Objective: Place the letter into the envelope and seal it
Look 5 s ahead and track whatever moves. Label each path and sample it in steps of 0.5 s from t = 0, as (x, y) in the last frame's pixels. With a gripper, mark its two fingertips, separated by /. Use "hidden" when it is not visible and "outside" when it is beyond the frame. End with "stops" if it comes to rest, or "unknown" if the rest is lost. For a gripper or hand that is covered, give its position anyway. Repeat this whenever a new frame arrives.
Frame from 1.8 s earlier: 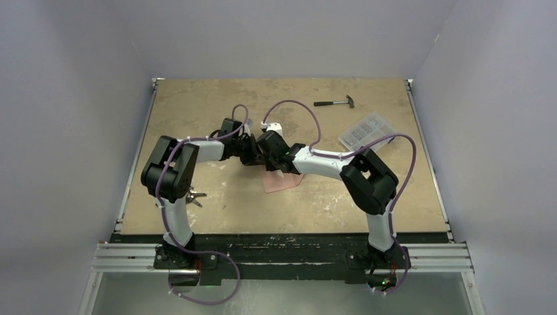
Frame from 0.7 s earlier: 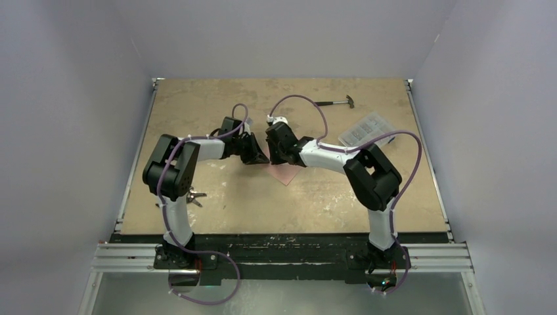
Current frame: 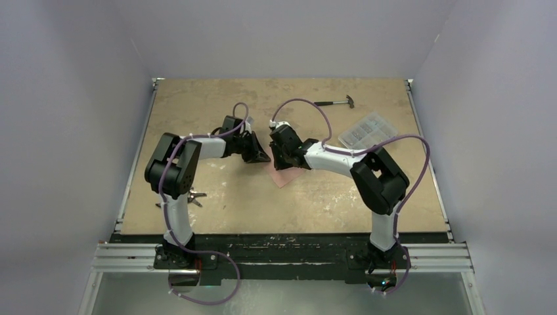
robot's left gripper: (268, 160)/(269, 160) (268, 159)/(269, 159) (269, 158)/(270, 158) (266, 149)/(275, 144) (259, 152)/(270, 147) (258, 152)/(270, 148) (258, 153)/(269, 148) (258, 154)/(269, 150) (258, 154)/(269, 150) (256, 156)/(262, 154) (261, 155)/(265, 153)
robot's right gripper: (277, 165)/(281, 164) (275, 161)/(279, 160) (281, 162)/(285, 161) (312, 150)/(315, 151) (327, 157)/(329, 160) (331, 148)/(331, 151) (335, 144)/(335, 147) (338, 140)/(338, 147) (337, 139)/(337, 147) (322, 126)/(324, 128) (309, 140)/(310, 141)

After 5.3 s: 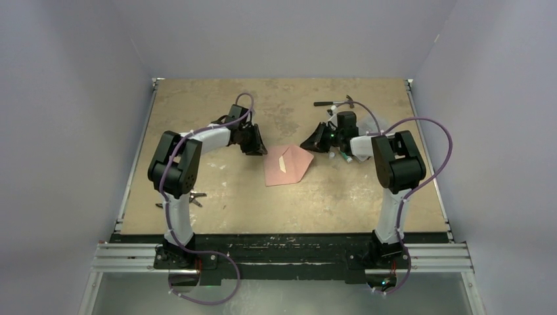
pink envelope: (286, 165) (274, 170) (274, 170) (277, 171) (279, 171) (278, 171) (273, 171) (271, 170) (268, 168) stops
robot's left gripper: (262, 154)/(266, 153) (263, 154)/(267, 153) (264, 154)/(268, 152) (265, 154)/(268, 153) (266, 154)/(269, 153) (265, 154)/(268, 153) (265, 155)/(268, 154) (265, 155)/(268, 154) (252, 152)/(259, 150) (253, 174)/(256, 173) (263, 180)/(265, 179)
robot's right gripper: (301, 146)/(302, 147) (289, 152)/(290, 153) (287, 147)/(289, 148) (287, 154)/(289, 155) (308, 146)/(310, 147) (298, 172)/(299, 172) (282, 166)/(283, 166) (273, 168)/(275, 168) (267, 167)/(271, 166) stops

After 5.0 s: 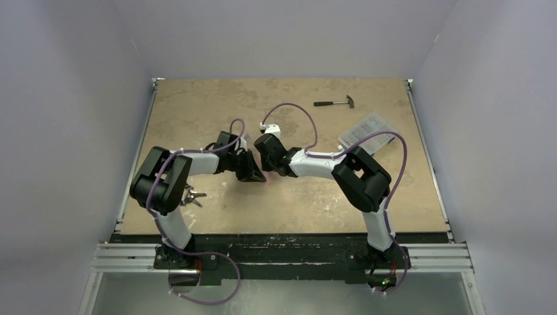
green and white glue stick: (345, 154) (345, 154) hidden hidden hidden hidden (345, 154) hidden hidden (343, 153) (338, 130)
robot's left gripper: (263, 180)/(265, 179) (260, 179)/(261, 178) (260, 179)/(261, 179) (260, 179)/(261, 179) (260, 178)/(261, 178) (256, 165)/(260, 163) (232, 132)/(252, 128) (236, 132)/(254, 129) (238, 133)/(256, 129) (239, 133)/(257, 130) (243, 132)/(260, 128)
robot's right gripper: (265, 165)/(268, 164) (261, 163)/(267, 161) (262, 158)/(264, 158) (262, 157)/(264, 156) (263, 155)/(267, 154) (281, 131)/(292, 132) (321, 153)/(336, 156) (341, 156)/(351, 157) (343, 157)/(354, 157) (340, 154)/(346, 154) (340, 139)/(344, 139)

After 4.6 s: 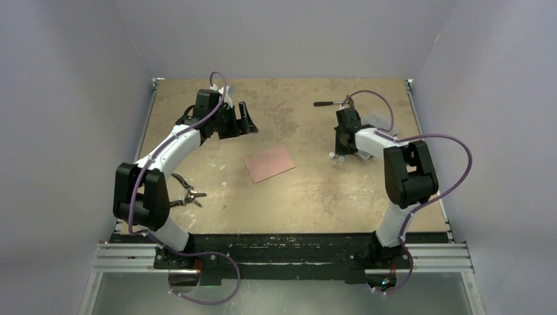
green and white glue stick: (342, 152) (336, 121) (296, 113) (287, 116) (282, 114) (281, 110) (280, 108) (279, 105) (279, 102) (279, 100) (276, 95)
robot's left gripper: (240, 134)/(257, 130) (250, 125)/(265, 121) (277, 101)/(284, 103) (288, 105)/(290, 106) (289, 102)/(290, 103) (288, 103)/(290, 103) (287, 103)/(288, 103) (286, 102)/(286, 102) (285, 95)/(285, 95) (285, 94)/(285, 94) (276, 88)/(278, 86)
robot's right gripper: (341, 152)/(344, 152) (334, 123)/(338, 124) (294, 114)/(296, 113) (280, 117)/(281, 116) (279, 119)/(283, 115) (280, 121)/(280, 120) (278, 116)/(279, 115) (277, 115)/(278, 112) (282, 120)/(282, 118) (279, 112)/(279, 111) (273, 102)/(274, 102)

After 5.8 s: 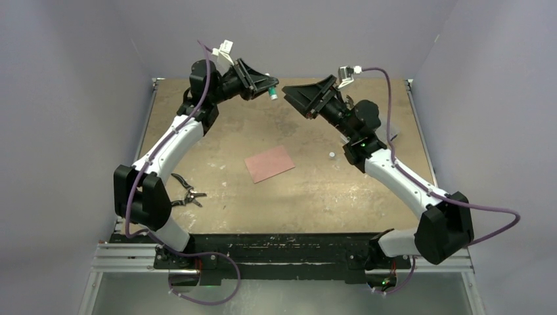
green and white glue stick: (271, 87) (271, 84) (270, 83) (268, 83) (262, 97) (264, 97) (267, 90) (268, 87) (267, 88) (264, 92) (262, 94)
robot's left gripper: (276, 83)/(278, 81) (277, 78)/(278, 75) (276, 77)/(276, 74) (275, 78)/(275, 75) (264, 95)/(265, 92) (266, 98)/(268, 96) (272, 83)/(273, 81) (274, 83)/(274, 80) (273, 83)/(273, 80) (263, 90)/(265, 87) (264, 88)/(267, 86)
robot's right gripper: (285, 87)/(286, 95) (277, 88)/(275, 97) (273, 89)/(272, 97) (272, 91)/(272, 91) (265, 104)/(266, 103) (272, 97)/(289, 88) (276, 102)/(278, 111) (276, 97)/(274, 105) (270, 99)/(270, 99) (266, 101)/(267, 100) (266, 102)/(287, 89)

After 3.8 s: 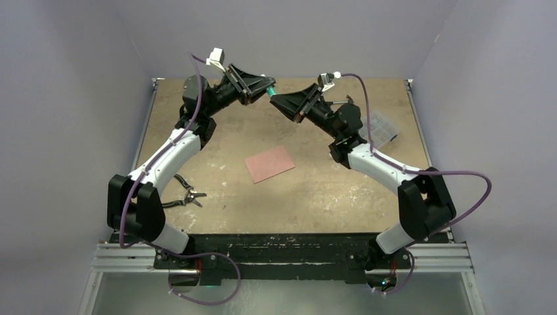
green and white glue stick: (268, 87) (265, 91) (263, 94) (260, 86) (264, 85) (264, 76) (260, 73) (260, 71) (268, 84) (267, 83) (264, 88)
robot's left gripper: (274, 83)/(274, 80) (267, 87)/(268, 84) (263, 88)/(265, 86) (266, 80)/(268, 82) (273, 80)/(274, 85) (269, 65)/(268, 67) (265, 63)/(264, 64) (265, 56)/(264, 56) (269, 77)/(270, 74) (269, 79)/(270, 76) (270, 73)/(272, 73)
robot's right gripper: (272, 97)/(271, 99) (268, 98)/(269, 98) (268, 99)/(271, 97) (291, 96)/(308, 89) (278, 107)/(289, 99) (274, 91)/(274, 90) (271, 81)/(266, 84) (266, 75)/(266, 75) (277, 87)/(278, 87) (277, 92)/(296, 80) (285, 76)/(298, 71)

